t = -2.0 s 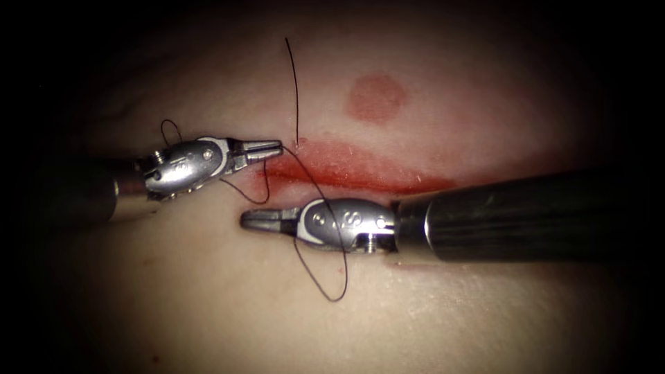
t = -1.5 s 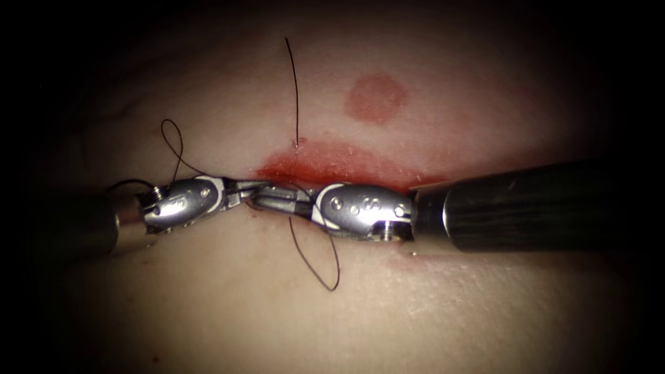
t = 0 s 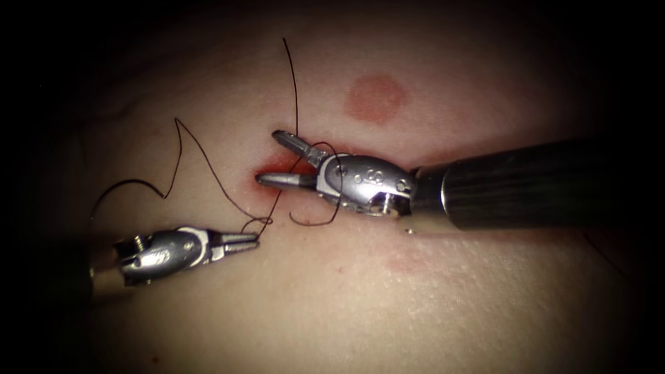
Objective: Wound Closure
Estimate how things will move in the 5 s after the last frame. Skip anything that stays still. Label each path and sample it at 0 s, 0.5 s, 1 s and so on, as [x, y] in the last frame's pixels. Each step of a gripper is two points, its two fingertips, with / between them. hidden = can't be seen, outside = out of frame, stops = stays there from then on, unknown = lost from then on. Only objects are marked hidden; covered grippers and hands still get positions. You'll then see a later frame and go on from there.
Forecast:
black suture thread: [262, 179] [264, 179] [262, 175] [256, 166] [260, 165] [260, 167] [261, 165] [264, 158] stops
left gripper: [259, 237]/[259, 245] [260, 235]/[260, 244] [245, 209]/[245, 218] [243, 140]/[243, 150] [266, 128]/[266, 137] [280, 146]/[280, 155] [280, 167]/[280, 175] [291, 170]/[291, 179] [292, 165]/[292, 175] stops
right gripper: [273, 134]/[257, 179] [263, 142]/[246, 186] [258, 153]/[243, 195] [248, 178]/[238, 222] [244, 180]/[235, 226] [243, 165]/[230, 213] [255, 136]/[237, 182] [286, 101]/[257, 140] [301, 84]/[267, 117] [295, 81]/[271, 104] [289, 79]/[276, 90]

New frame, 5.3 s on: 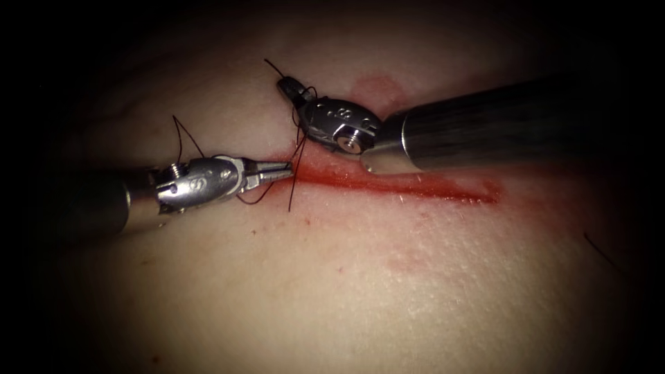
black suture thread: [264, 154] [256, 144] [248, 135] [255, 126] [266, 120] [270, 131] [274, 151] [279, 171] [285, 172] stops
curved suture needle: hidden hidden [124, 188] [124, 188] [139, 169] [157, 139] [170, 110] [184, 80] [184, 73] stops
left gripper: [292, 164]/[292, 173] [280, 116]/[280, 124] [268, 68]/[269, 75] [268, 20]/[269, 23] outside outside outside outside outside [246, 2]/[258, 19] [254, 69]/[267, 94]
right gripper: [285, 77]/[279, 82] [282, 116]/[275, 121] [279, 155]/[272, 161] [275, 193]/[269, 200] [272, 219]/[265, 225] [269, 240]/[262, 247] [266, 264]/[259, 271] [263, 289]/[257, 296] [263, 297]/[256, 304] stops

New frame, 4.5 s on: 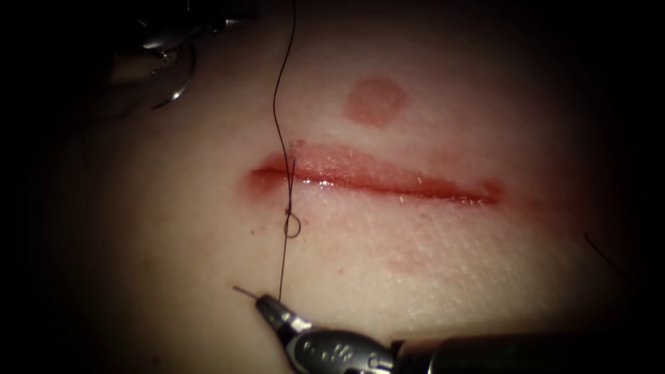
black suture thread: [287, 172] [287, 172] [287, 172] [288, 172] [290, 172] [286, 170] [292, 165] [293, 166] [292, 168] [290, 178] [288, 186]
curved suture needle: [186, 75] [187, 75] [187, 75] [187, 75] [187, 75] [187, 75] [187, 75] [187, 75] [188, 75] [197, 75] [210, 65]
left gripper: [246, 2]/[258, 19] [254, 69]/[267, 94] [269, 101]/[277, 135] [287, 109]/[286, 152] [298, 112]/[297, 150] [287, 68]/[287, 80] [317, 17]/[317, 24] outside outside outside outside
right gripper: [263, 296]/[257, 302] [258, 297]/[252, 303] [256, 296]/[250, 303] [256, 295]/[248, 302] [255, 299]/[248, 305] [255, 301]/[247, 308] [253, 303]/[246, 309] [252, 304]/[244, 311] [249, 309]/[242, 316] [239, 329]/[232, 336] [234, 346]/[227, 353]

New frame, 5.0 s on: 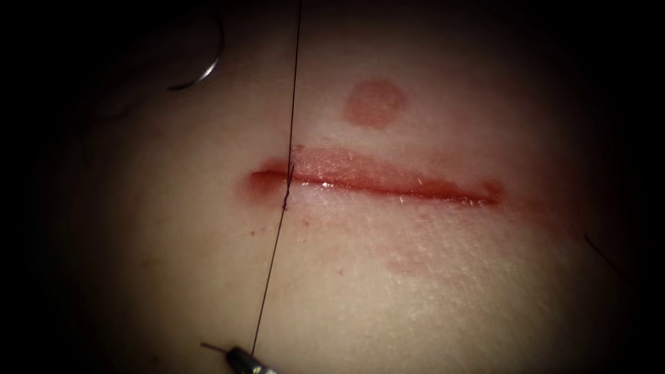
curved suture needle: [211, 64] [219, 52] stops
left gripper: outside outside outside [265, 100]/[272, 123] [281, 100]/[282, 137] [290, 106]/[281, 147] [295, 95]/[288, 136] [310, 95]/[303, 136] [311, 91]/[305, 131] [300, 86]/[294, 127] [282, 76]/[282, 118]
right gripper: [234, 347]/[226, 354] [245, 339]/[239, 346] [241, 337]/[235, 344] [239, 337]/[232, 344] [240, 339]/[233, 346] [241, 339]/[234, 346] [240, 342]/[233, 348] [239, 340]/[232, 347] [239, 341]/[232, 348] [241, 344]/[234, 351] [240, 346]/[233, 353]

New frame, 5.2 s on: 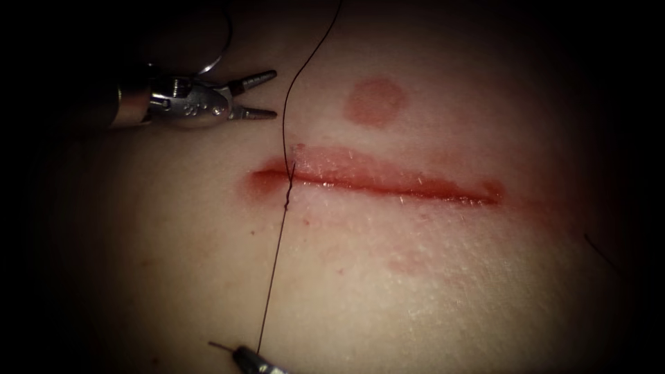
left gripper: [276, 73]/[277, 115] [300, 85]/[297, 126] [289, 86]/[284, 125] [291, 99]/[283, 134] [296, 106]/[289, 135] [300, 109]/[295, 131] [300, 103]/[300, 110] [297, 60]/[298, 65] [313, 34]/[313, 40] [309, 70]/[308, 75] [312, 56]/[311, 61]

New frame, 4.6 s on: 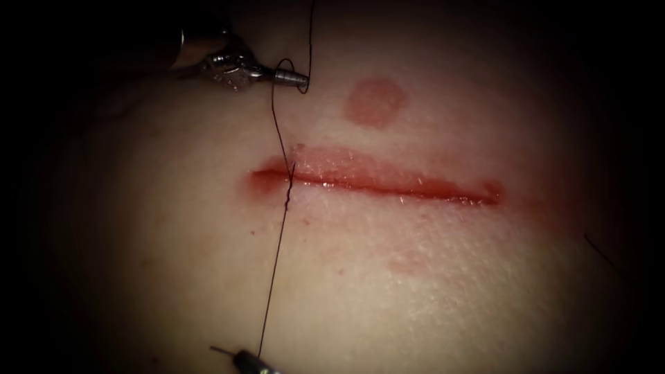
left gripper: [308, 80]/[306, 85] [313, 50]/[312, 55] [316, 21]/[316, 27] [311, 3]/[311, 8] [305, 2]/[308, 7] [299, 1]/[305, 6] [284, 0]/[294, 11] [261, 13]/[272, 35] [271, 29]/[280, 53] [306, 37]/[314, 52] [322, 47]/[327, 58]

